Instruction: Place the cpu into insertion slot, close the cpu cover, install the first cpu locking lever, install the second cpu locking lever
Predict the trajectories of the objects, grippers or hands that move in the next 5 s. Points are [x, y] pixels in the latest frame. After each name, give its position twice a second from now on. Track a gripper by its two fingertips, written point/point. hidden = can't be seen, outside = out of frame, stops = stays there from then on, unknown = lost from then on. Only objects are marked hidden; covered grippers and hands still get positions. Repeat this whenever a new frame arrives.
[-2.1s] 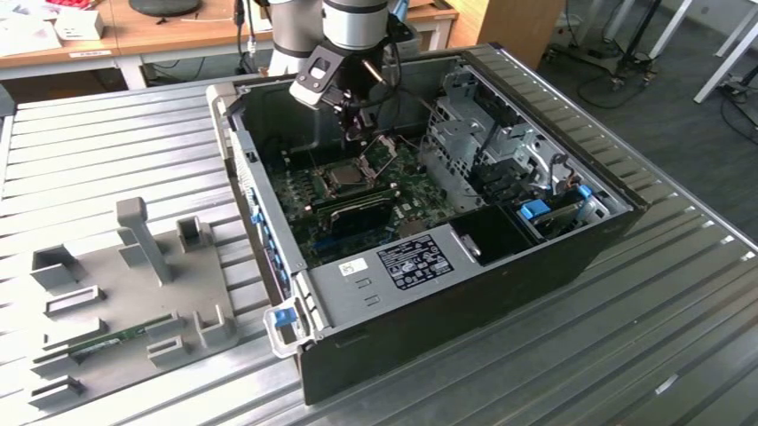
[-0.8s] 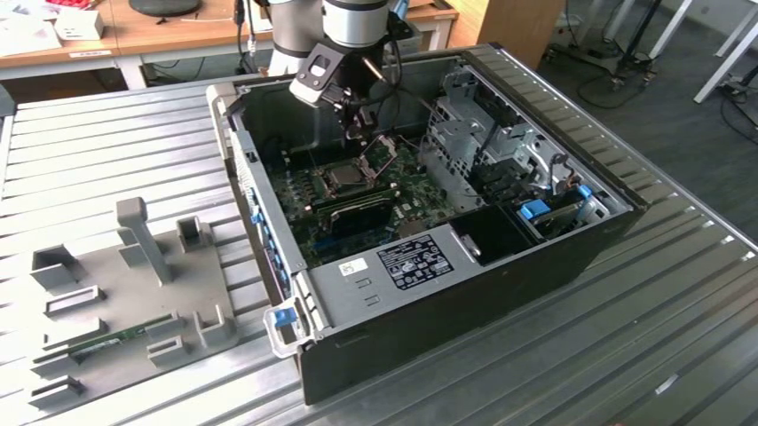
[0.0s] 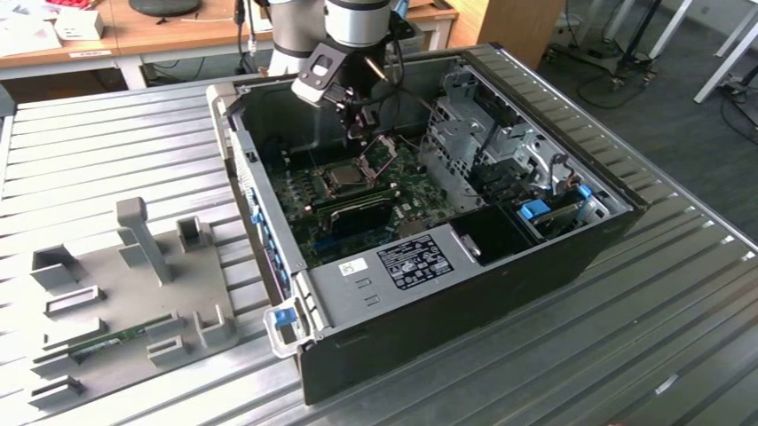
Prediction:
gripper: [354, 146]/[354, 146] [360, 145]/[360, 144] [366, 143]/[366, 143] [372, 142]/[372, 142] [378, 140]/[378, 140] [384, 139]/[384, 139] [390, 137]/[389, 137] stops

